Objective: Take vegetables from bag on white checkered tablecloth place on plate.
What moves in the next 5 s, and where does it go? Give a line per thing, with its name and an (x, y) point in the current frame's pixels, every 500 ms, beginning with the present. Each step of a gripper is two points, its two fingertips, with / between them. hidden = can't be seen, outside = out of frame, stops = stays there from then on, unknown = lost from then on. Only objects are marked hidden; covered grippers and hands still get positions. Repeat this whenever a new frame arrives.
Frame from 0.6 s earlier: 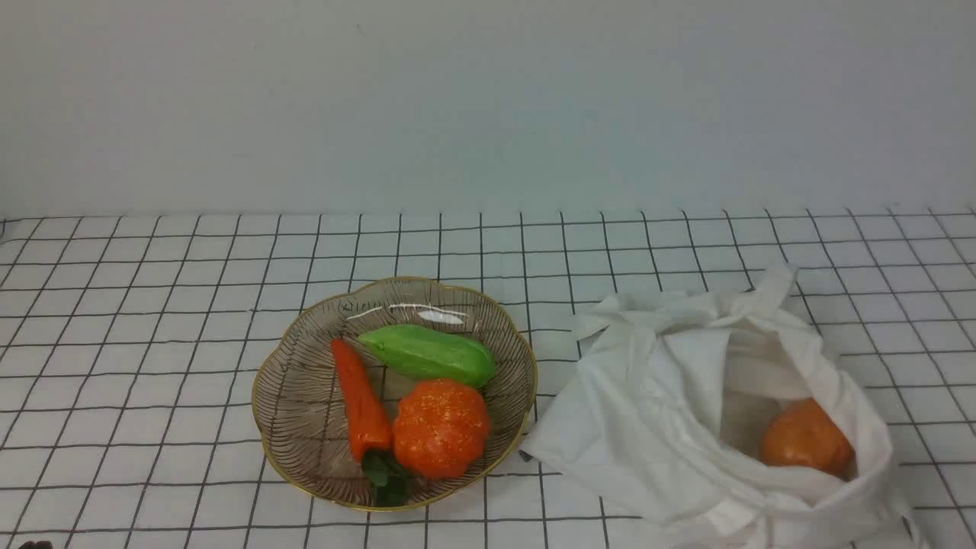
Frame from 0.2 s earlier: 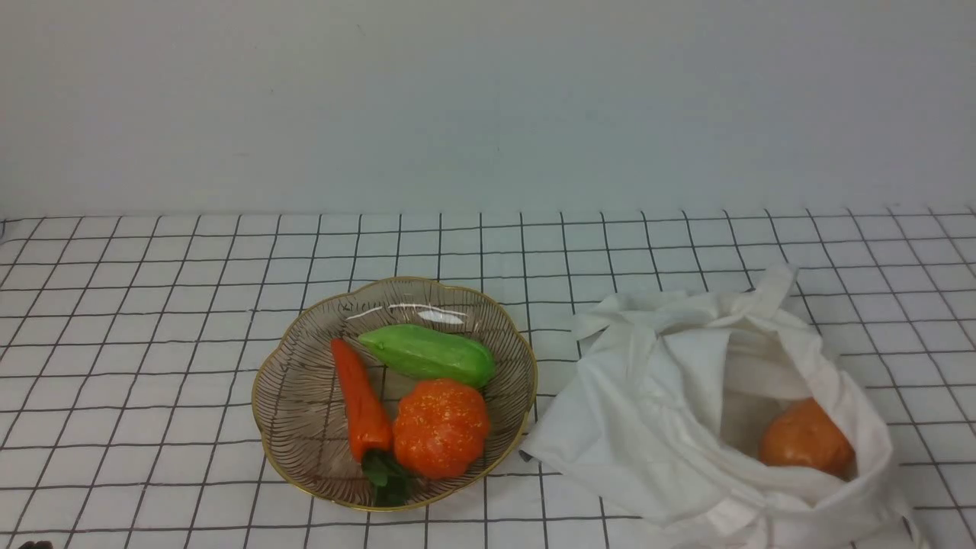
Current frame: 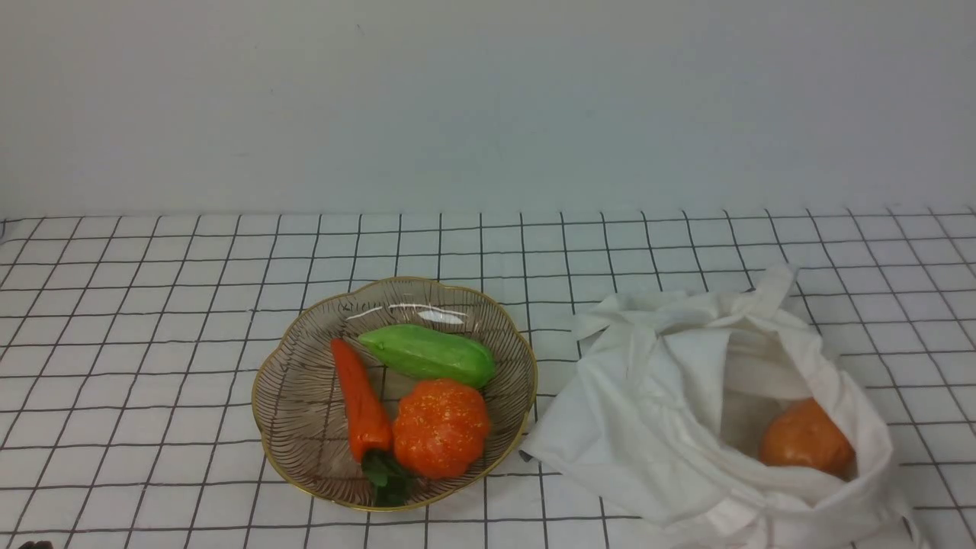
brown potato: (808, 444) (808, 444) (808, 444) (808, 444) (809, 444) (814, 444) (818, 440) (804, 371) (535, 290) (361, 383) (322, 393)
robot's right gripper: outside outside outside (899, 434)/(899, 434) (809, 438)/(822, 437) (775, 434)/(860, 438) (779, 447)/(847, 446) (766, 351)/(836, 354) (507, 291)/(564, 276) (324, 381)/(377, 358) (289, 399)/(362, 371)

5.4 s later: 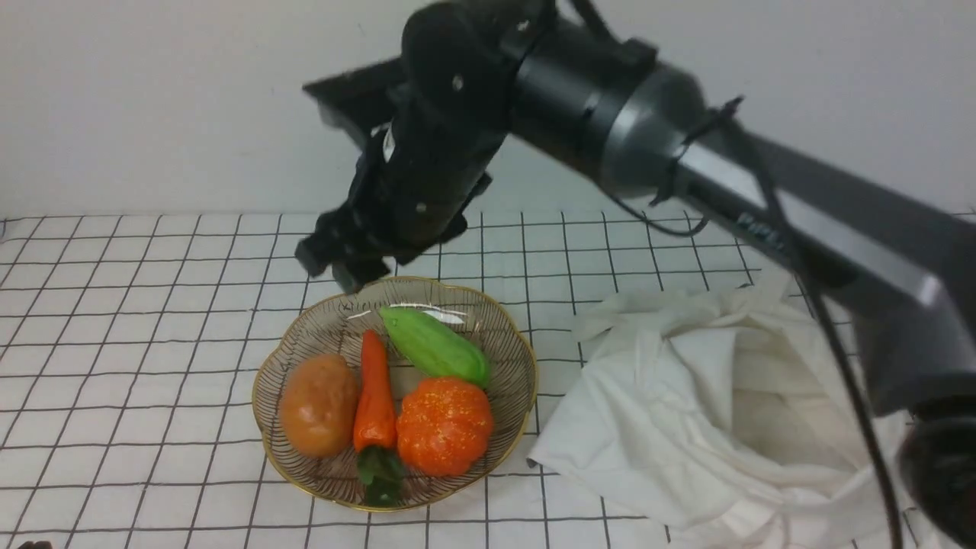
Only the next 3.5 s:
robot's right gripper: (344, 288)/(390, 262) outside outside outside outside outside outside outside

